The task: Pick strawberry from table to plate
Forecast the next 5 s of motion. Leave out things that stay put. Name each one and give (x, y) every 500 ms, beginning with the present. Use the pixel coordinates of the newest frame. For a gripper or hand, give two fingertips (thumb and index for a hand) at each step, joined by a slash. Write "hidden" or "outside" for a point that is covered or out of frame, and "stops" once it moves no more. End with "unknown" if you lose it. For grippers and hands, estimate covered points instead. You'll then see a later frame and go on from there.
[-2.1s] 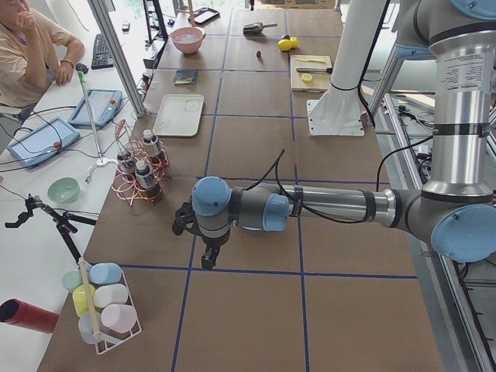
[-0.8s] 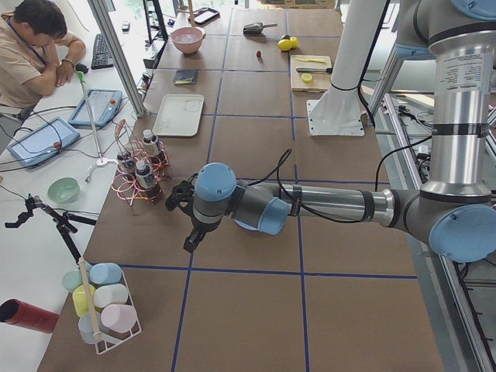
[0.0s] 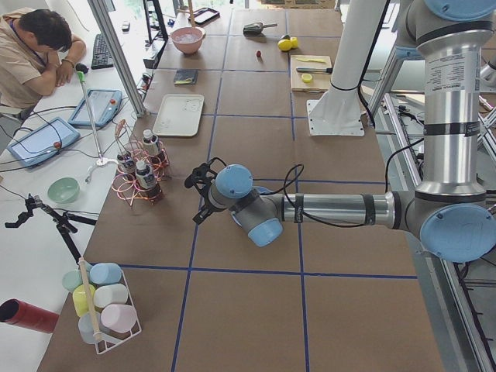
blue plate: (254, 208) (254, 208) (254, 208) (254, 208) (253, 188) (251, 156) (250, 125) (251, 111) stops
robot's left gripper: (199, 217)/(217, 199) (223, 233)/(231, 216) (237, 234)/(241, 221) (244, 233)/(247, 223) (245, 222)/(246, 221) (233, 180)/(234, 179) (234, 133)/(234, 132) (249, 125)/(249, 125) (248, 129)/(249, 122) (227, 136)/(234, 121) (179, 172)/(196, 159)
robot's right gripper: (230, 5)/outside (230, 5)/outside (230, 5)/outside (230, 5)/outside (230, 5)/outside (231, 5)/outside (231, 6)/outside (231, 6)/outside (231, 6)/outside (230, 6)/outside (229, 16)/(225, 10)

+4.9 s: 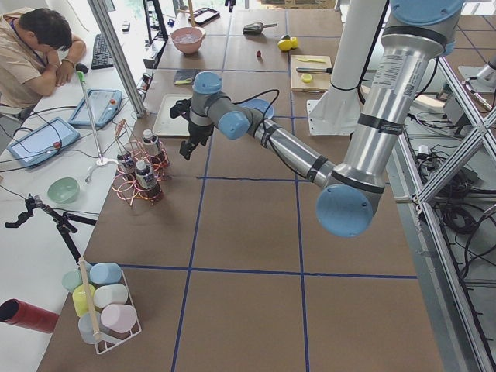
red strawberry: (259, 54) (259, 54) (259, 54) (259, 54) (259, 54) (259, 54) (259, 54) (255, 66) (248, 88) (247, 101) (251, 107)
hand on the left: (47, 52)/(52, 49) (47, 52)/(52, 49) (47, 52)/(52, 49) (47, 52)/(52, 49) (47, 51)/(52, 48) (46, 49)/(51, 45) (45, 47)/(51, 43) (47, 54)/(52, 49) (51, 67)/(56, 61) (53, 72)/(57, 67) (53, 72)/(57, 67)
robot's left gripper: (187, 161)/(202, 148) (177, 246)/(195, 225) (222, 285)/(232, 256) (224, 281)/(229, 252) (222, 276)/(228, 247) (222, 276)/(228, 246) stops
robot's right gripper: (229, 14)/(225, 8) (230, 22)/(225, 16) (235, 29)/(232, 24) (247, 42)/(244, 36) (254, 55)/(250, 49) (256, 59)/(253, 54) (257, 58)/(255, 56) (248, 63)/(247, 61) (241, 86)/(240, 83) (247, 112)/(247, 108) (251, 116)/(250, 112)

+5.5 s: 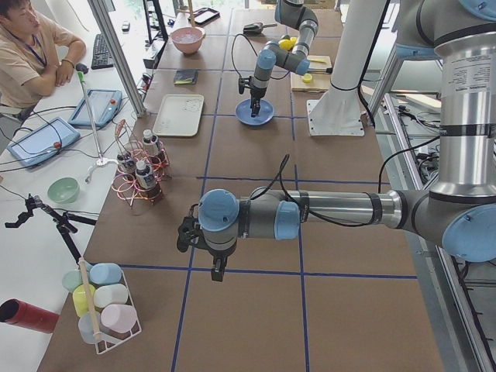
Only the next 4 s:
robot's right gripper: (250, 117)/(250, 109) (234, 93)/(232, 83) (224, 51)/(220, 42) (231, 22)/(227, 13) (248, 11)/(246, 2) (252, 9)/(252, 3) stops

